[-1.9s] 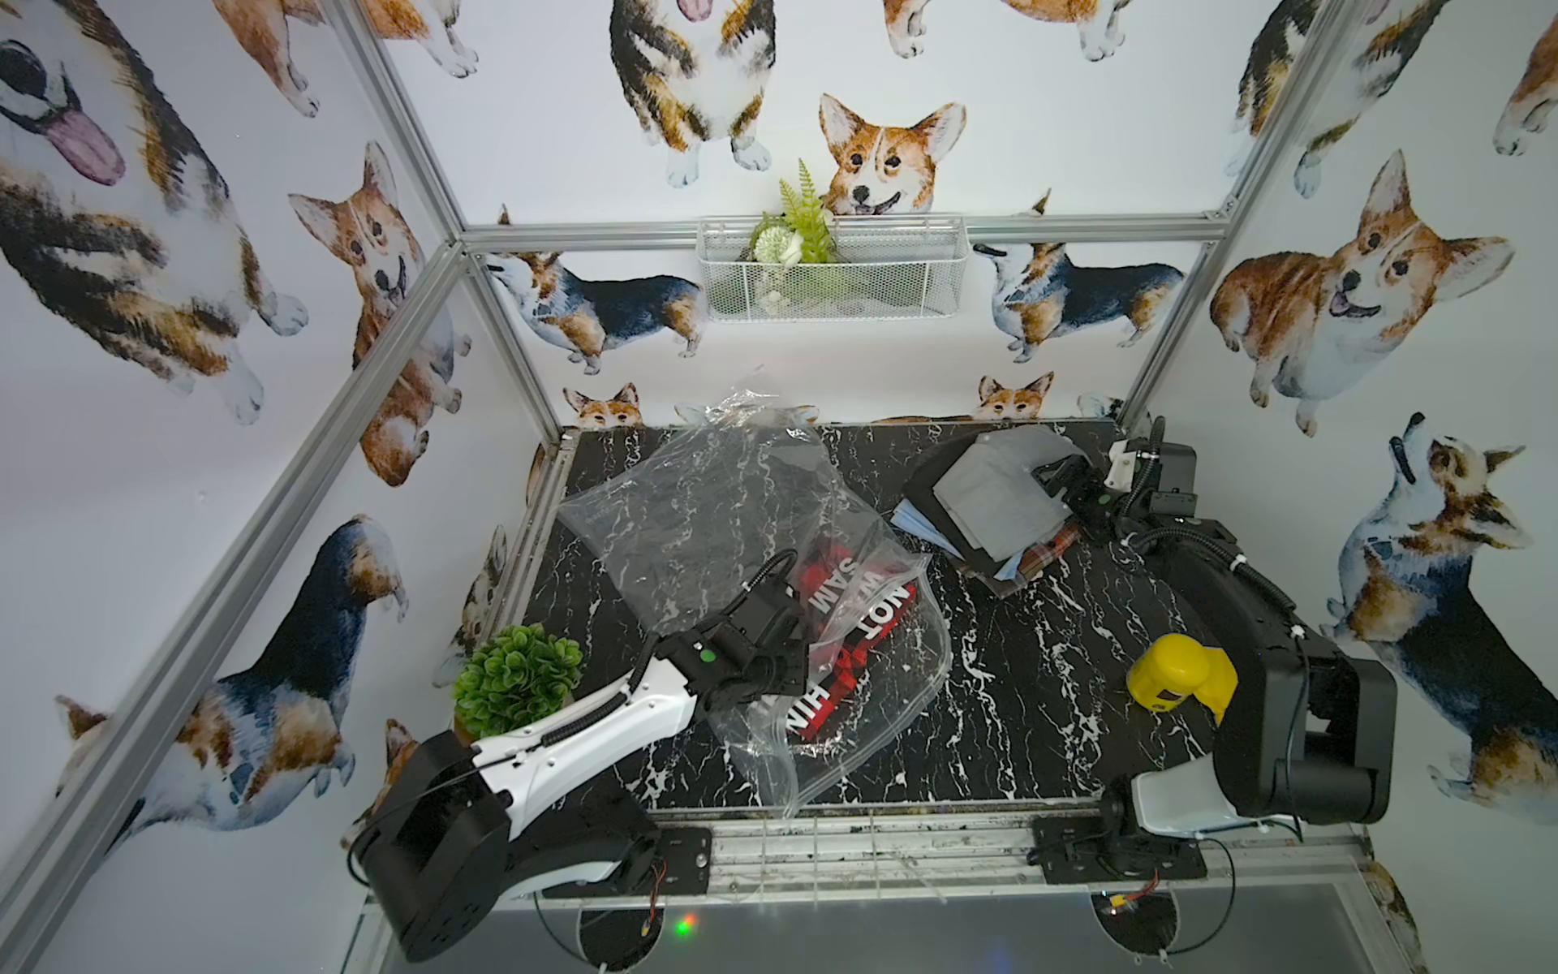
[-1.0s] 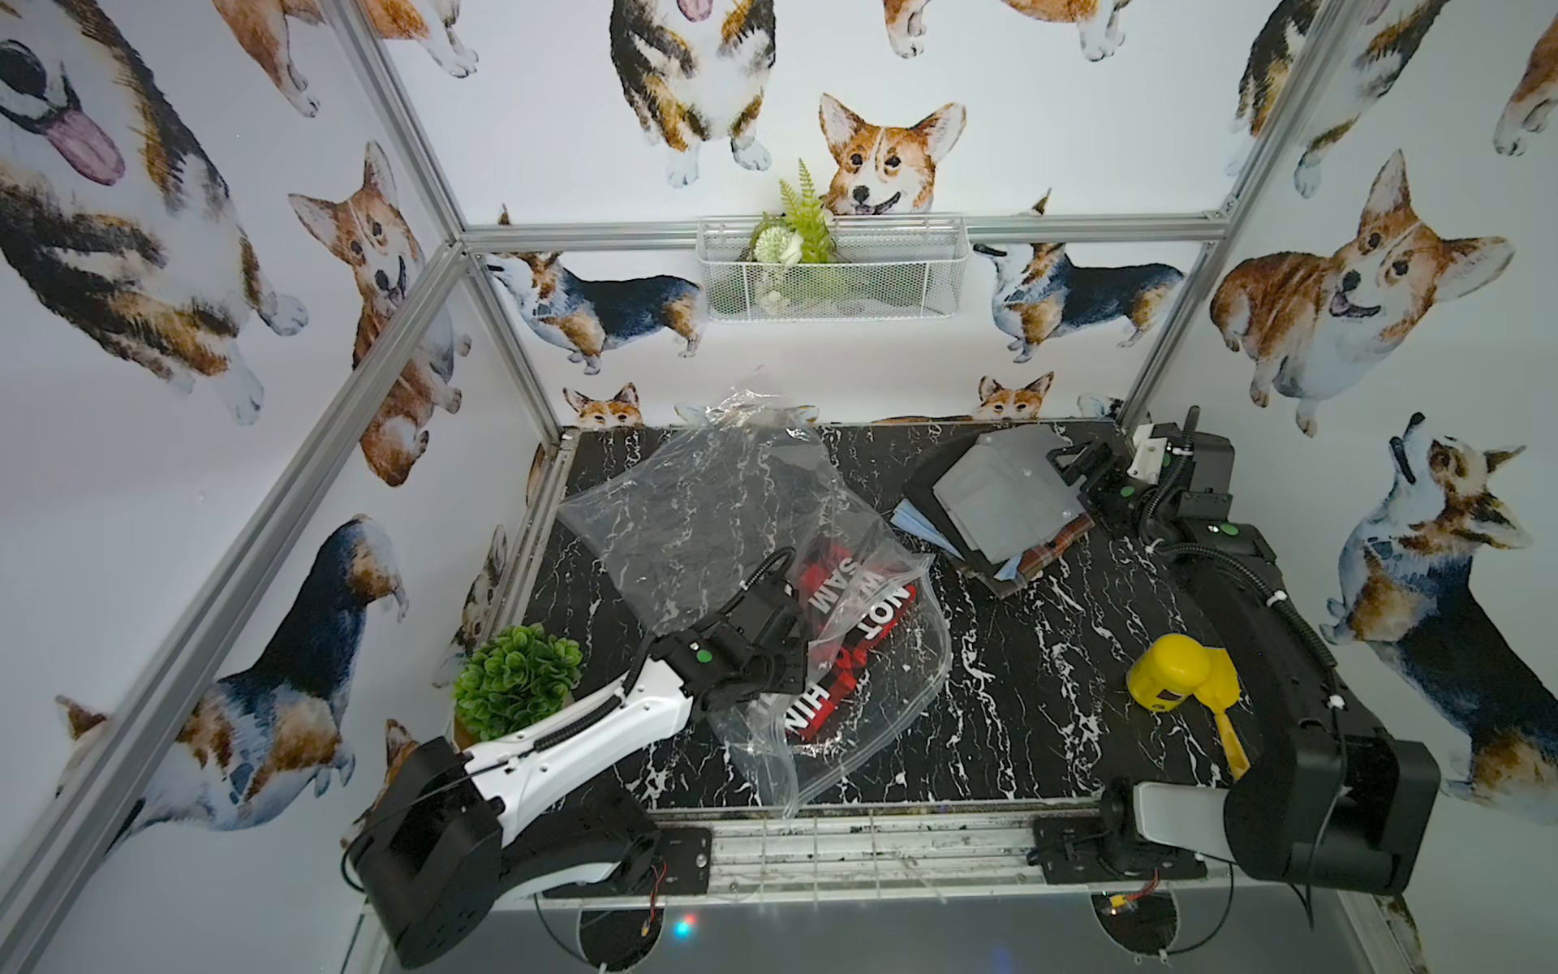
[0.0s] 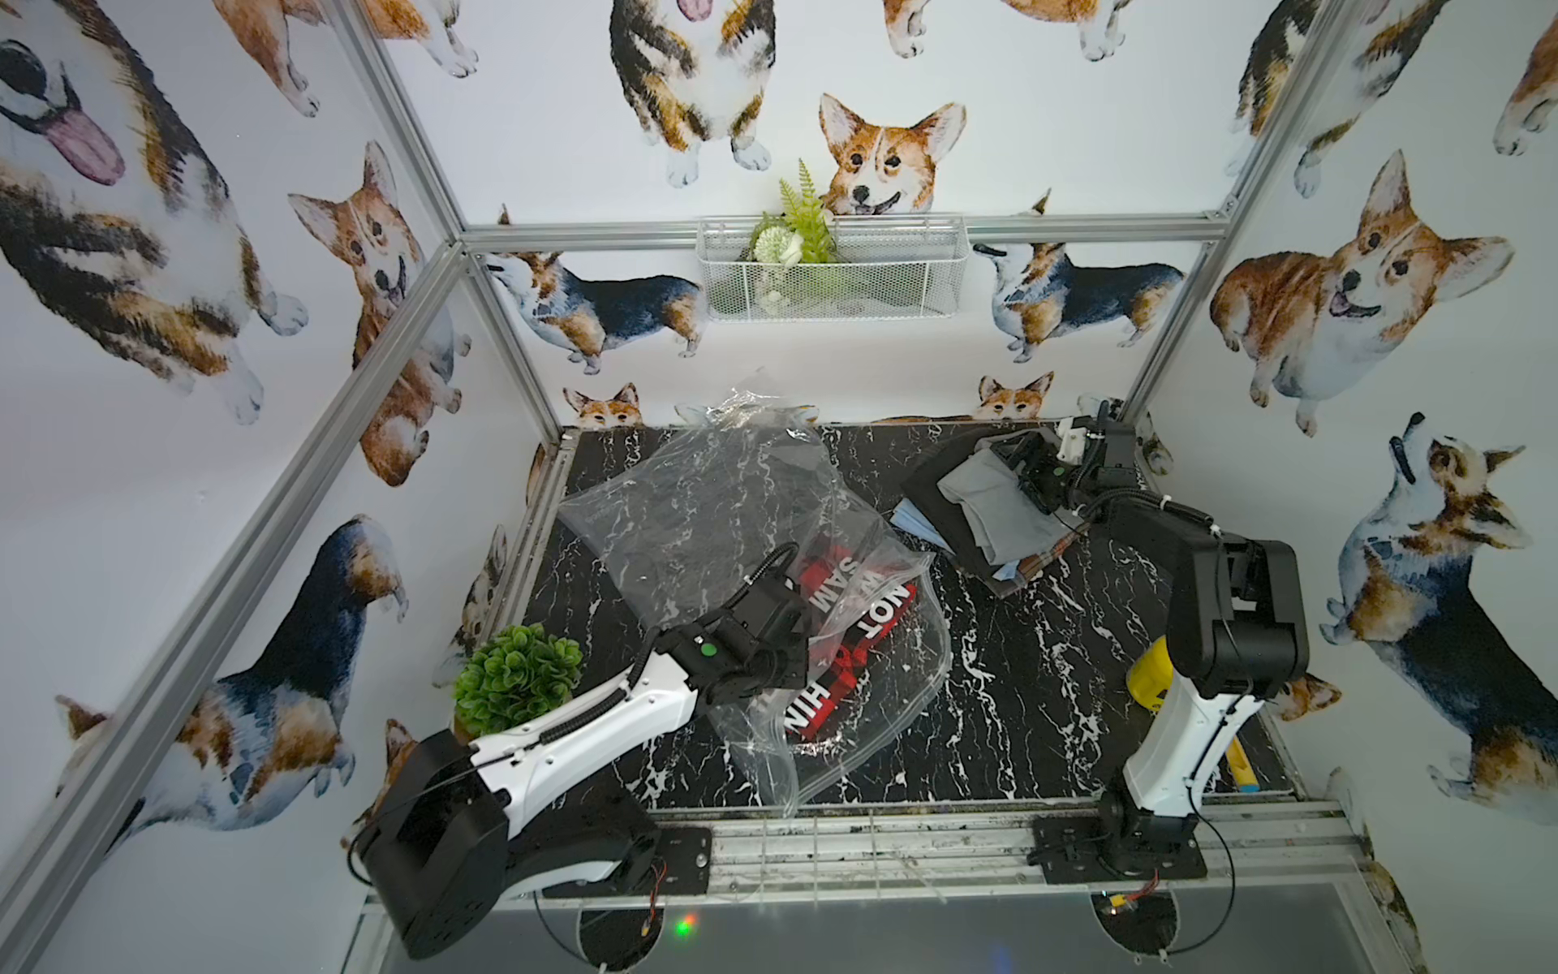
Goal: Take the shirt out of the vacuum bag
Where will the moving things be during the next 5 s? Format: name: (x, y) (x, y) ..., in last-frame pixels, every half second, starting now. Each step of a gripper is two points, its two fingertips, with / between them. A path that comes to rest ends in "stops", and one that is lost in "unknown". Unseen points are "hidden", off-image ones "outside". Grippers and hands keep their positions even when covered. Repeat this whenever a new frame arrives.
red and black plaid shirt: (842, 633) (842, 633) (844, 633) (845, 633) (842, 633) (836, 632) (830, 629) (831, 633) (838, 655) (871, 659) (925, 645)
left gripper: (803, 667)/(801, 679) (803, 657)/(801, 670) stops
right gripper: (1001, 448)/(1018, 475) (1001, 455)/(1015, 482) (912, 588)/(921, 614) (876, 648)/(885, 676) (860, 642)/(867, 670) (839, 632)/(845, 656) (825, 628)/(833, 649) (828, 627)/(836, 643) (844, 627)/(849, 639) (891, 626)/(892, 637) (971, 628)/(969, 640)

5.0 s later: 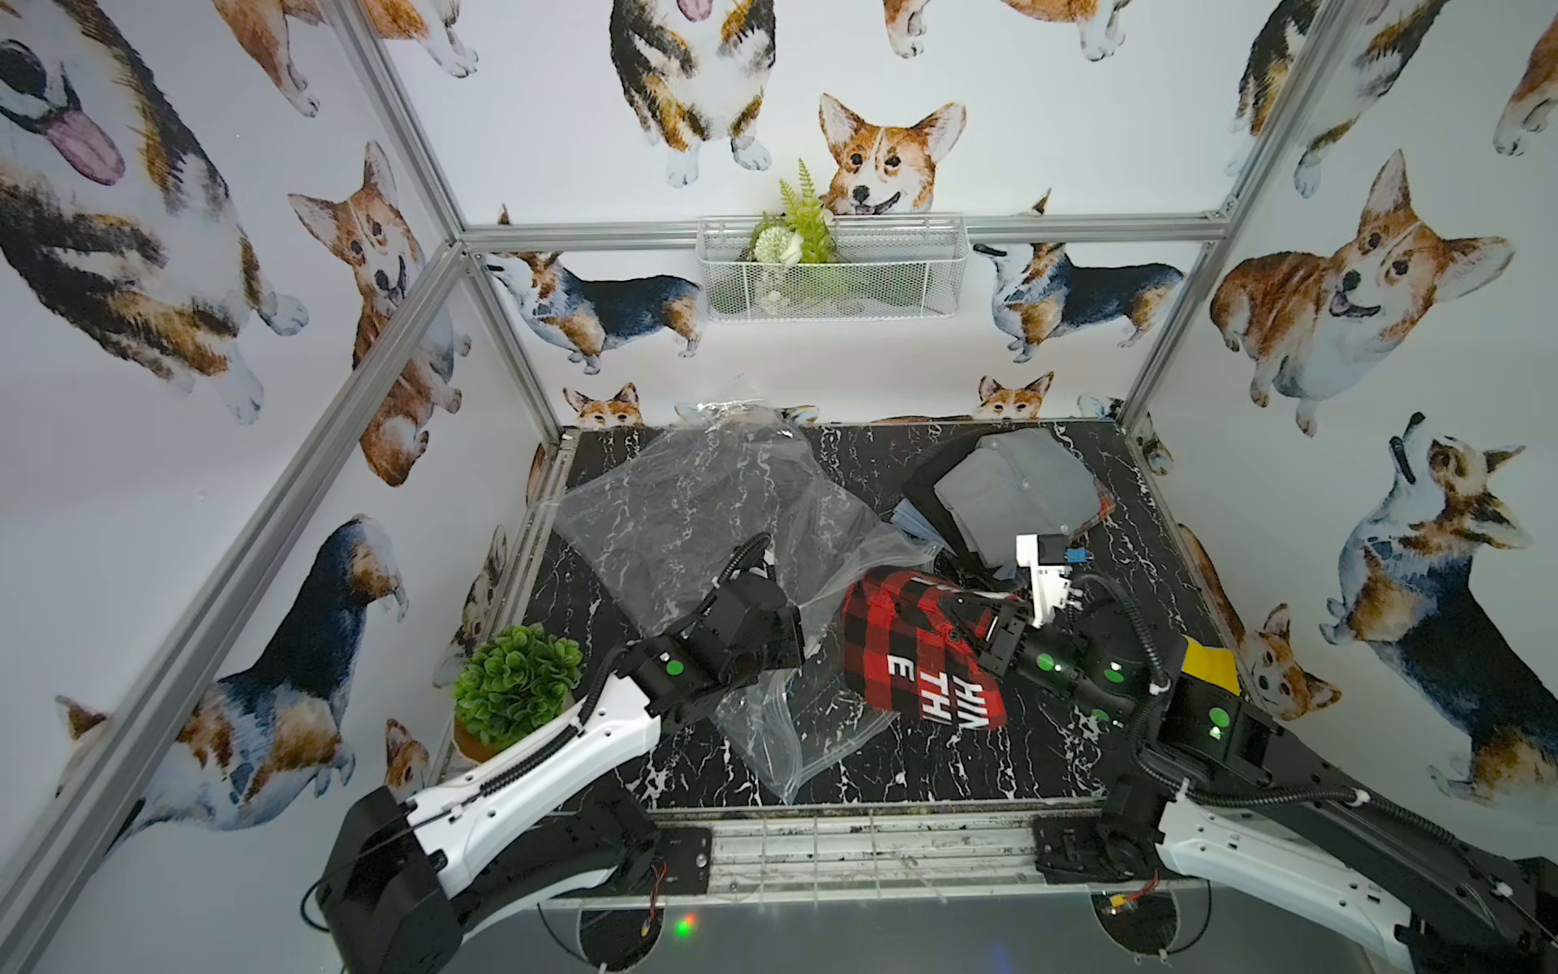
red and black plaid shirt: (925, 645) (1002, 622) (1012, 618) (1008, 659) (1006, 668) stops
right gripper: (971, 628)/(969, 640) (1044, 613)/(1040, 625) (1063, 601)/(1059, 613) (1048, 639)/(1046, 652) (1042, 647)/(1039, 659) (1034, 650)/(1031, 662) (1021, 650)/(1020, 662) (1027, 650)/(1025, 666) (1057, 660)/(1051, 687) (1041, 655)/(1037, 683) (1012, 646)/(1013, 672)

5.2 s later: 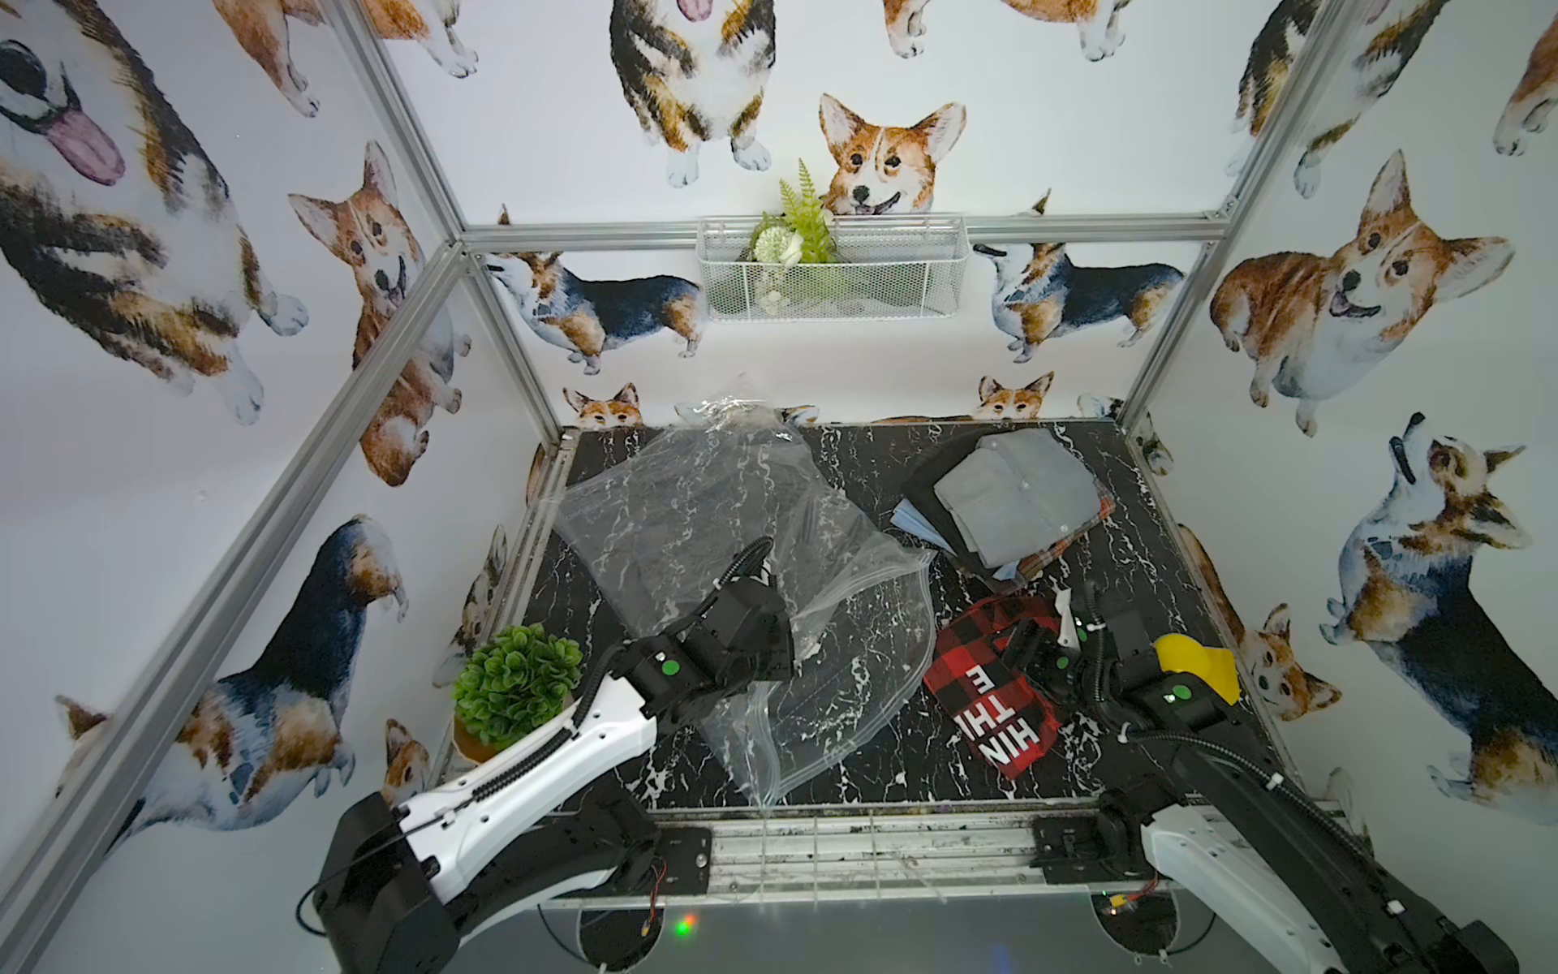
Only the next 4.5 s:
left gripper: (789, 660)/(786, 672) (806, 636)/(803, 674) (815, 623)/(811, 667) (762, 548)/(767, 614) (629, 488)/(677, 508) (619, 523)/(668, 531) (625, 563)/(673, 565) (623, 564)/(679, 566) (621, 565)/(686, 567) (629, 566)/(695, 569)
right gripper: (1001, 643)/(1003, 667) (979, 636)/(983, 650) (1001, 604)/(1003, 618) (996, 541)/(996, 575) (1021, 508)/(1049, 508) (1044, 528)/(1079, 525) (1062, 552)/(1101, 550) (1064, 563)/(1105, 560) (1066, 573)/(1110, 571) (1066, 575)/(1110, 572)

